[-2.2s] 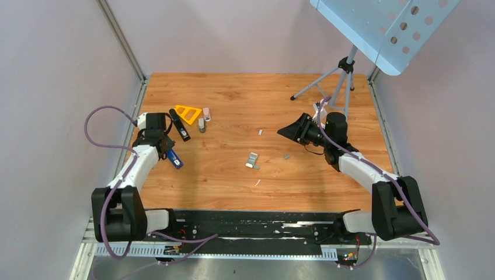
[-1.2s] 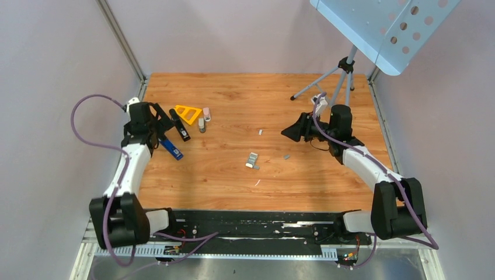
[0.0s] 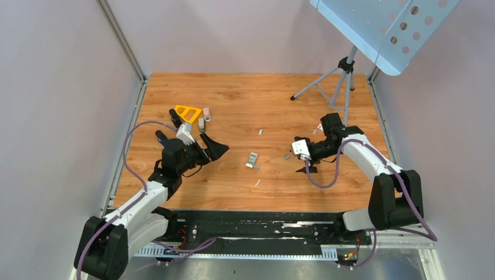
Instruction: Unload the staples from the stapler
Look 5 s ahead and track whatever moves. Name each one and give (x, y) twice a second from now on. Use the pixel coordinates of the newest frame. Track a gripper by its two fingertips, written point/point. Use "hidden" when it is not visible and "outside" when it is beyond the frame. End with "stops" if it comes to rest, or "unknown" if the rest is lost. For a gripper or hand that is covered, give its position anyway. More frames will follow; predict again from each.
silver staple strip: (287, 156) (287, 156) (287, 156) hidden hidden hidden (279, 158) (267, 142) (264, 138) (261, 135) (259, 132)
robot's left gripper: (215, 152)/(228, 147) (224, 153)/(238, 149) (225, 153)/(238, 149) (225, 153)/(238, 149) (225, 153)/(239, 149) (230, 146)/(243, 146) (235, 141)/(244, 146) (244, 134)/(249, 140) (251, 129)/(253, 132) (256, 130)/(257, 131) (258, 130)/(259, 130)
robot's right gripper: (296, 171)/(290, 152) (294, 165)/(288, 153) (290, 160)/(285, 151) (289, 160)/(285, 154) (289, 160)/(286, 156) (288, 159)/(288, 157) (280, 157)/(281, 156) (266, 140)/(267, 139) (262, 132)/(262, 131) stops

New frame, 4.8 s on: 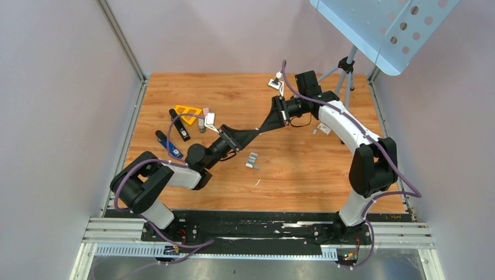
silver staple strip: (259, 132) (259, 132) (259, 132) (259, 132) (257, 136) (255, 142) (251, 147) (236, 153) (228, 156) (228, 158) (232, 161)
robot's left gripper: (258, 131)/(259, 131) (258, 129)/(258, 129) (257, 128)/(258, 128) (257, 128)/(257, 128) (257, 129)/(257, 129) (252, 138)/(252, 137) (248, 145)/(249, 144) (230, 149)/(231, 148) (224, 153)/(225, 152) (223, 154)/(225, 153) (228, 157)/(229, 156)
robot's right gripper: (259, 130)/(259, 130) (259, 131)/(259, 131) (259, 131)/(259, 131) (259, 131)/(259, 131) (259, 132)/(259, 131) (268, 140)/(270, 136) (274, 150)/(275, 148) (263, 151)/(263, 151) (258, 154)/(258, 154) (256, 163)/(256, 162) (255, 167)/(255, 167)

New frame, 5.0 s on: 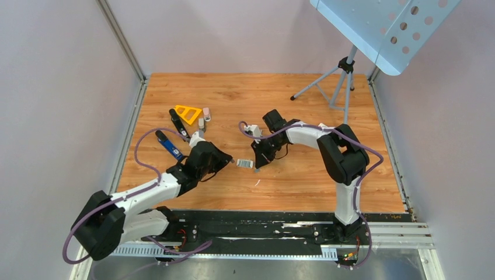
silver staple strip: (233, 161) (247, 154) hidden hidden hidden hidden hidden hidden hidden hidden hidden
robot's left gripper: (229, 157)/(231, 156) (245, 150)/(246, 150) (244, 158)/(246, 158) (241, 160)/(242, 160) stops
robot's right gripper: (256, 167)/(256, 167) (262, 164)/(262, 164) stops

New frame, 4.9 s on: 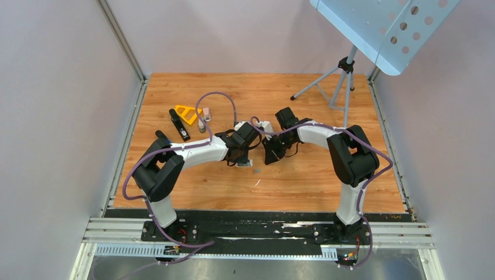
robot's left gripper: (239, 159)/(243, 159) (239, 144)/(246, 145) (216, 140)/(236, 145) (239, 152)/(254, 164) (227, 148)/(245, 156) (218, 155)/(228, 152) (231, 152)/(236, 151) (235, 154)/(239, 153) (233, 159)/(237, 158) (229, 162)/(233, 161) (223, 153)/(233, 152)
robot's right gripper: (266, 163)/(266, 163) (266, 161)/(266, 160) (274, 147)/(274, 142) (275, 162)/(272, 154) (270, 174)/(265, 166) (261, 177)/(257, 169) (260, 175)/(257, 167) (259, 175)/(257, 169) stops

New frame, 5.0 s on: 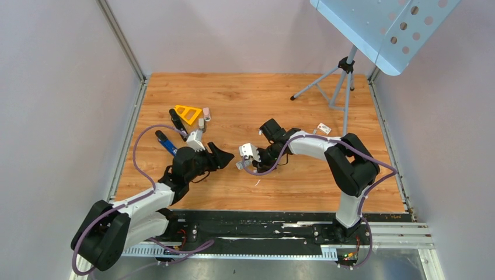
silver staple strip: (257, 171) (257, 170) (262, 157) (257, 142) (253, 132) (254, 131) (254, 131) (254, 131) (252, 136) (247, 144) (244, 153)
robot's left gripper: (224, 156)/(233, 154) (226, 147)/(233, 148) (231, 141)/(236, 145) (244, 136)/(247, 138) (247, 134)/(249, 132) (253, 128)/(253, 126) (254, 128)/(254, 127) (254, 128)/(254, 127) (248, 136)/(248, 136) (246, 137)/(247, 136) (246, 153)/(248, 152)
robot's right gripper: (258, 173)/(258, 171) (260, 171)/(260, 169) (265, 157)/(265, 156) (260, 141)/(260, 141) (257, 132)/(257, 132) (256, 130)/(256, 130) (256, 130)/(256, 131) (256, 131)/(256, 131) (259, 136)/(259, 136) (267, 145)/(269, 144) (260, 155)/(260, 155)

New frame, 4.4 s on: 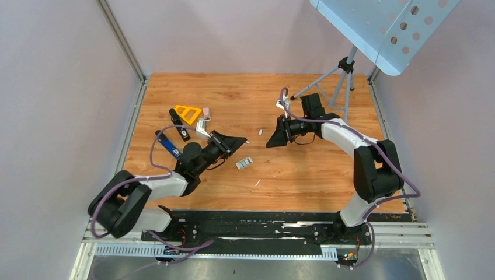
silver staple strip: (247, 142) (245, 152) (242, 161) (240, 165) stops
robot's left gripper: (245, 139)/(246, 138) (248, 149)/(249, 148) (245, 158)/(246, 158) (240, 163)/(242, 162) (239, 162)/(240, 162) (239, 162)/(241, 161) (238, 164)/(240, 163) (237, 164)/(241, 163) (236, 151)/(245, 148) (209, 140)/(230, 137) (198, 144)/(217, 140)
robot's right gripper: (266, 145)/(268, 143) (261, 154)/(262, 153) (259, 158)/(259, 158) (259, 159)/(259, 159) (259, 159)/(259, 159) (259, 159)/(259, 159) (259, 159)/(259, 159) (259, 159)/(259, 159) (260, 154)/(260, 153) (278, 130)/(280, 128) (285, 121)/(290, 113)

